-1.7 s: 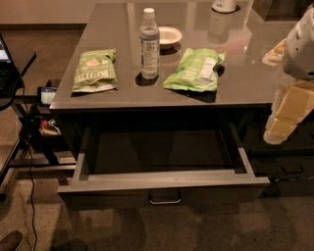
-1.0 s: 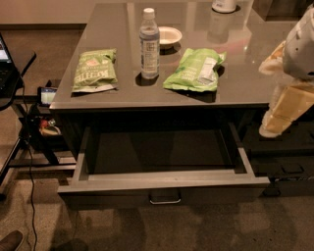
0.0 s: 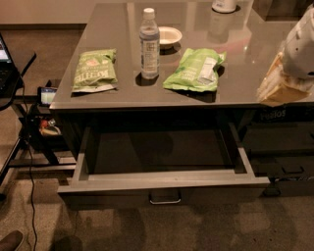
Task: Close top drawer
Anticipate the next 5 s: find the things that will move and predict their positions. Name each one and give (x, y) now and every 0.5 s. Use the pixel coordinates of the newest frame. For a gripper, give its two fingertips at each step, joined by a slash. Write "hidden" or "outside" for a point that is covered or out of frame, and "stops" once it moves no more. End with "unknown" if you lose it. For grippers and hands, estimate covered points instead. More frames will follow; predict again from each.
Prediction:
robot gripper with yellow fingers: (259, 95)/(260, 100) (264, 108)/(265, 113) (265, 124)/(266, 129) (264, 143)/(265, 147) (262, 161)/(264, 165) (253, 181)/(254, 185) (244, 192)/(245, 196) (234, 195)/(235, 200) (229, 196)/(230, 200) stops

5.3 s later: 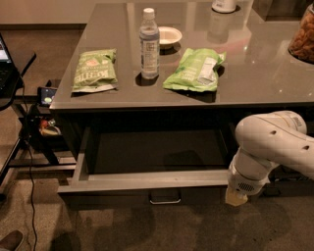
dark gray drawer with metal handle: (162, 163) (162, 163) (162, 163) (162, 159) (161, 149) stops
robot gripper with yellow fingers: (227, 198)/(228, 202) (228, 195)/(228, 206) (228, 192)/(227, 209) (230, 185)/(228, 216) (234, 169)/(230, 229) (231, 177)/(228, 219) (228, 194)/(228, 204) (226, 196)/(227, 201) (222, 192)/(223, 197) (219, 185)/(220, 189) (218, 182)/(219, 186)

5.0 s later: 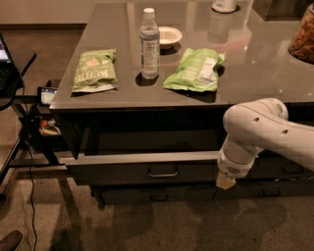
dark gray drawer with metal handle: (161, 149) (161, 149) (161, 149) (161, 149) (161, 149) (161, 146) (159, 140) stops
robot gripper with yellow fingers: (218, 182)/(219, 186) (218, 180)/(219, 184) (220, 179)/(221, 183) (220, 178)/(221, 182) (221, 174)/(220, 186) (223, 165)/(220, 194) (225, 151)/(219, 205) (223, 159)/(219, 196) (220, 175)/(220, 184) (217, 173)/(218, 178) (217, 165)/(218, 169)

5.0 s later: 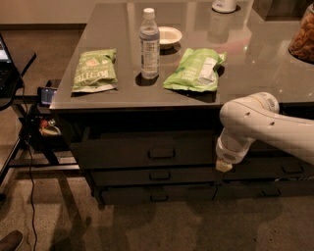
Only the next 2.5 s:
robot gripper with yellow fingers: (217, 165)/(218, 169) (220, 160)/(221, 164) (220, 155)/(221, 159) (220, 155)/(221, 159) (220, 155)/(221, 159) (224, 142)/(217, 175)

